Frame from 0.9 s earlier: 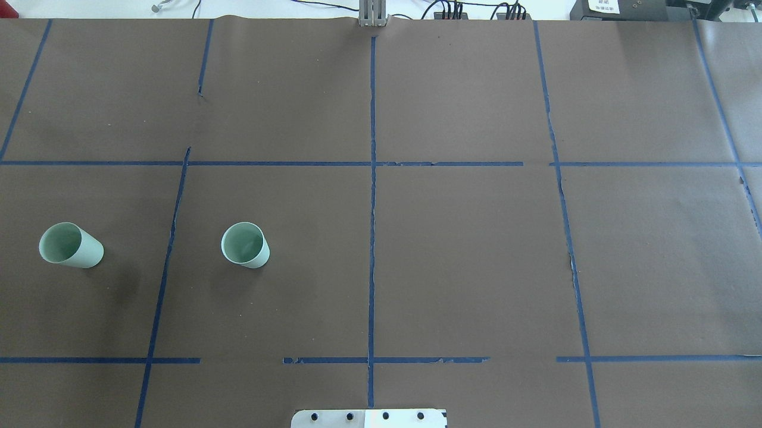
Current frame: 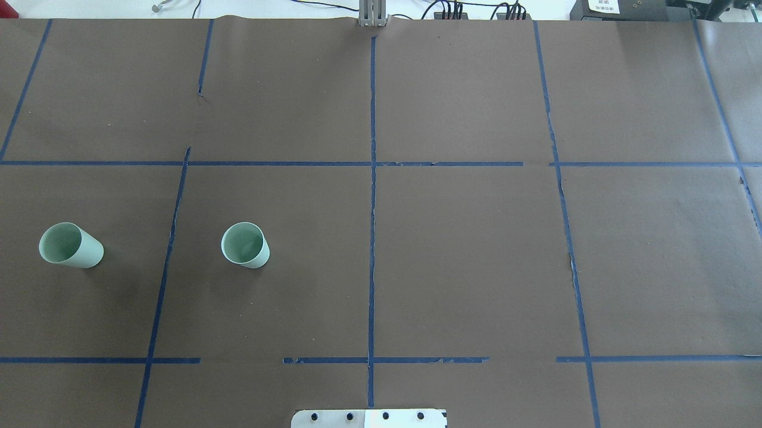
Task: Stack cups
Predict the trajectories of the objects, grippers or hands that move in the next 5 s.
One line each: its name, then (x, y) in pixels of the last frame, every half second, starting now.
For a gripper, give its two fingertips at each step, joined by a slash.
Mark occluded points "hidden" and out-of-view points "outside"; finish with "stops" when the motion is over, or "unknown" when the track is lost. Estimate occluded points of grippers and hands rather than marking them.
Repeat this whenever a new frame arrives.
pale green cup: (70, 245) (70, 245) (70, 245) (70, 245) (70, 245) (70, 243) (70, 237) (73, 224) (84, 207) (168, 214) (209, 218)
black robot gripper: outside outside (38, 222)/(0, 241) (50, 233)/(5, 247) (65, 242)/(20, 251) (67, 244)/(40, 250) (59, 240)/(50, 244) (60, 229)/(52, 233) (70, 213)/(61, 218) (155, 221)/(147, 227) (195, 225)/(187, 232)

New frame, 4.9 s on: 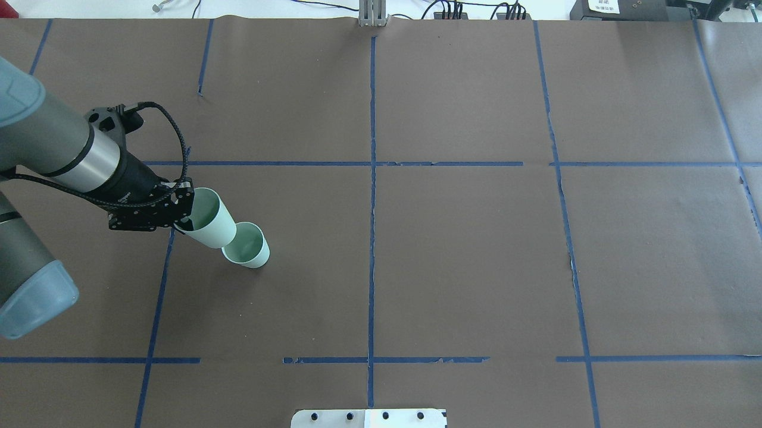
pale green cup: (206, 218) (227, 222) (232, 223) (231, 224) (235, 231) (241, 239) stops
black robot gripper: (192, 225)/(185, 232) (215, 230)/(207, 236) (221, 232)/(213, 237) (220, 233)/(211, 239) (221, 218)/(195, 230) (223, 200)/(176, 220) (169, 149)/(111, 166) outside outside outside outside

